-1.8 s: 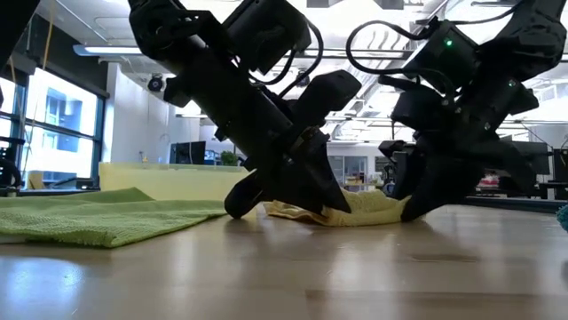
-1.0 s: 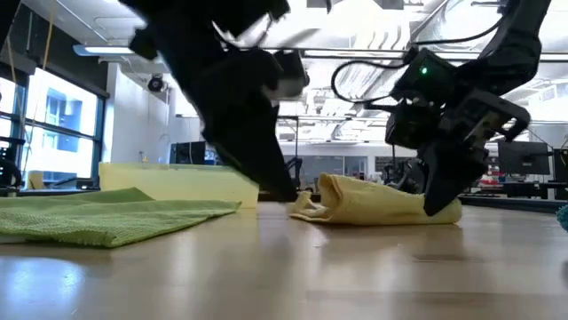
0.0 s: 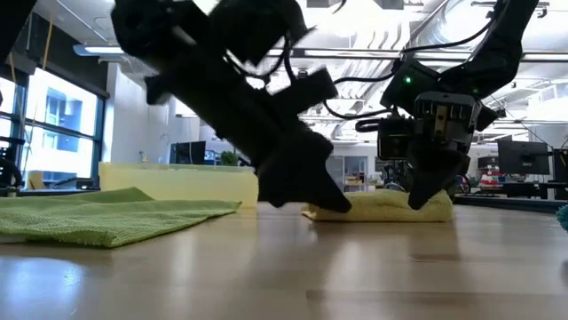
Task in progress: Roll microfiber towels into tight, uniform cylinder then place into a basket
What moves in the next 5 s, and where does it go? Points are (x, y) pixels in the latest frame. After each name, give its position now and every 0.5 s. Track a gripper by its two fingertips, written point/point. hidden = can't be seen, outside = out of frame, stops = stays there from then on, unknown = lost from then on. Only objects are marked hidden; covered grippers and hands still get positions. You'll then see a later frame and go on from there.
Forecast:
yellow microfiber towel: (379, 206) (385, 205) (390, 204) (384, 205) (378, 206) (369, 207) (372, 207) (388, 204) stops
left gripper: (350, 211)/(343, 212) (355, 212)/(342, 213) (359, 213)/(340, 214) (359, 212)/(338, 214) (358, 211)/(336, 213) (350, 210)/(329, 212) (331, 198)/(316, 199) (325, 180)/(323, 177) (339, 186)/(339, 173) (341, 194)/(340, 180) (343, 210)/(339, 198)
right gripper: (414, 209)/(421, 196) (427, 184)/(417, 179) (441, 158)/(414, 162) (439, 183)/(417, 178) (436, 208)/(421, 194) (425, 222)/(417, 204) (425, 218)/(421, 201) (440, 212)/(438, 197) (429, 207)/(431, 195) stops

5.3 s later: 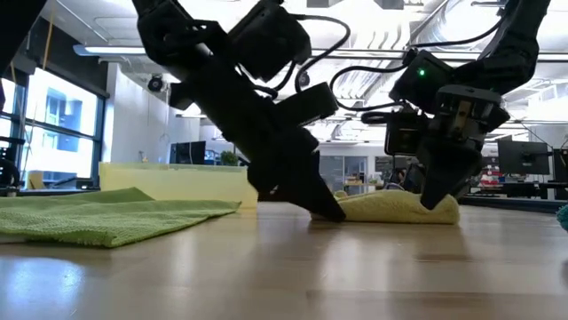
yellow microfiber towel: (385, 207) (386, 204) (380, 199) (379, 202) (379, 204) (376, 204) (388, 204) (391, 204) (394, 204) stops
left gripper: (344, 220)/(337, 212) (341, 217)/(331, 213) (339, 198)/(319, 199) (339, 198)/(319, 199) (341, 199)/(320, 199) (343, 198)/(321, 199) (332, 190)/(315, 197) (335, 198)/(327, 196) (338, 206)/(338, 196) (342, 213)/(350, 195) (345, 206)/(350, 189)
right gripper: (428, 210)/(430, 196) (420, 183)/(407, 184) (427, 135)/(402, 136) (441, 196)/(420, 188) (455, 208)/(424, 189) (439, 220)/(434, 199) (461, 220)/(452, 199) (464, 220)/(455, 199) (468, 220)/(458, 199) stops

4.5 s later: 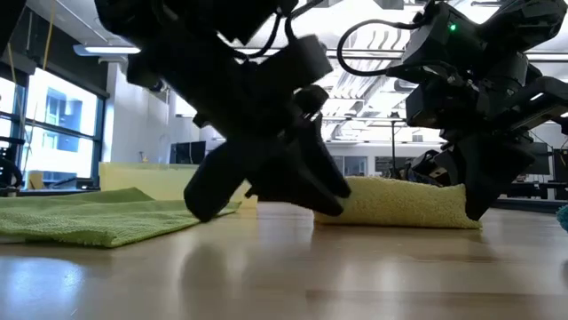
left gripper: (342, 213)/(350, 195) (345, 206)/(350, 189) (346, 212)/(347, 196) (351, 219)/(346, 210) (357, 214)/(339, 214) (359, 206)/(335, 210) (360, 200)/(335, 205) (361, 200)/(335, 205) (356, 201)/(329, 208) (334, 199)/(315, 206) (326, 186)/(325, 181)
right gripper: (472, 220)/(461, 199) (471, 220)/(460, 199) (470, 220)/(459, 199) (469, 215)/(455, 195) (464, 186)/(438, 178) (462, 171)/(434, 166) (461, 184)/(433, 172) (455, 211)/(428, 192) (447, 224)/(436, 204) (446, 221)/(440, 203) (445, 211)/(439, 197)

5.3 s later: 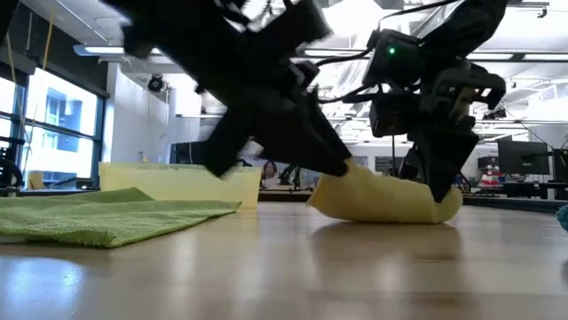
yellow microfiber towel: (384, 196) (382, 199) (381, 202) (381, 205) (379, 206) (376, 204) (373, 205) (373, 206) (376, 206) (377, 206) (382, 203)
left gripper: (344, 175)/(352, 160) (300, 204)/(306, 188) (320, 210)/(321, 197) (341, 215)/(336, 207) (353, 216)/(343, 212) (351, 211)/(337, 210) (351, 208)/(334, 209) (353, 209)/(334, 210) (353, 209)/(334, 210) (350, 210)/(336, 209) (334, 172)/(328, 169)
right gripper: (438, 202)/(432, 192) (433, 204)/(430, 193) (431, 204)/(429, 193) (428, 204)/(427, 192) (427, 202)/(423, 191) (429, 199)/(414, 190) (430, 203)/(406, 191) (434, 217)/(406, 194) (432, 223)/(414, 196) (424, 219)/(419, 199) (429, 214)/(428, 197)

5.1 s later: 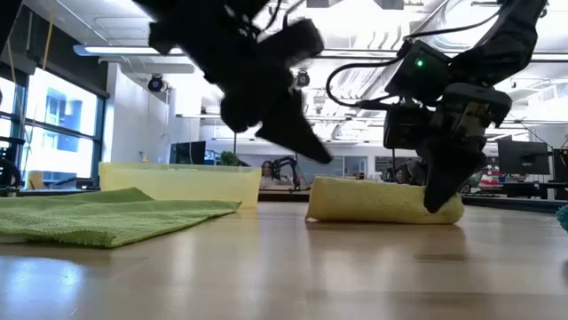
yellow microfiber towel: (383, 202) (383, 203) (378, 198) (358, 173) (338, 147) (306, 132) (227, 157) (204, 171) (183, 181) (176, 184) (175, 185)
pale yellow plastic basket: (179, 186) (179, 186) (179, 186) (179, 186) (179, 186) (179, 186) (179, 186) (173, 186) (168, 186) (163, 186) (162, 186)
left gripper: (330, 162)/(326, 159) (375, 185)/(367, 177) (405, 199)/(395, 188) (379, 174)/(368, 166) (353, 148)/(341, 144) (317, 132)/(304, 131) (237, 158)/(225, 156) (213, 176)/(202, 172) (193, 189)/(182, 184) (188, 183)/(180, 175) (216, 147)/(211, 139)
right gripper: (430, 212)/(430, 196) (427, 212)/(428, 196) (423, 208)/(426, 194) (419, 192)/(420, 181) (414, 175)/(414, 168) (410, 161)/(408, 157) (405, 160)/(403, 156) (397, 155)/(395, 151) (390, 150)/(388, 146) (385, 145)/(384, 140) (444, 128)/(423, 119)

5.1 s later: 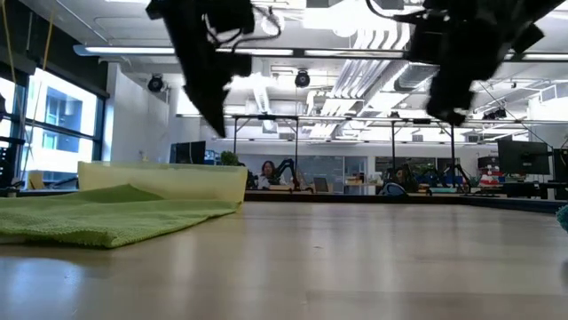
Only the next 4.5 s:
teal microfiber towel: (564, 218) (565, 217) (534, 217) (456, 218) (409, 219) (409, 219) (409, 219) (409, 219) (396, 193) (383, 167)
left gripper: (224, 138)/(218, 131) outside outside outside outside (307, 30)/(311, 6) (307, 34)/(311, 11) (304, 37)/(307, 14) (324, 53)/(326, 37) (344, 68)/(344, 59)
right gripper: (459, 124)/(433, 115) outside outside outside (406, 200)/(394, 191) (460, 203)/(436, 194) (470, 211)/(445, 201) (471, 221)/(461, 208) (434, 158)/(427, 147) (397, 94)/(393, 87)

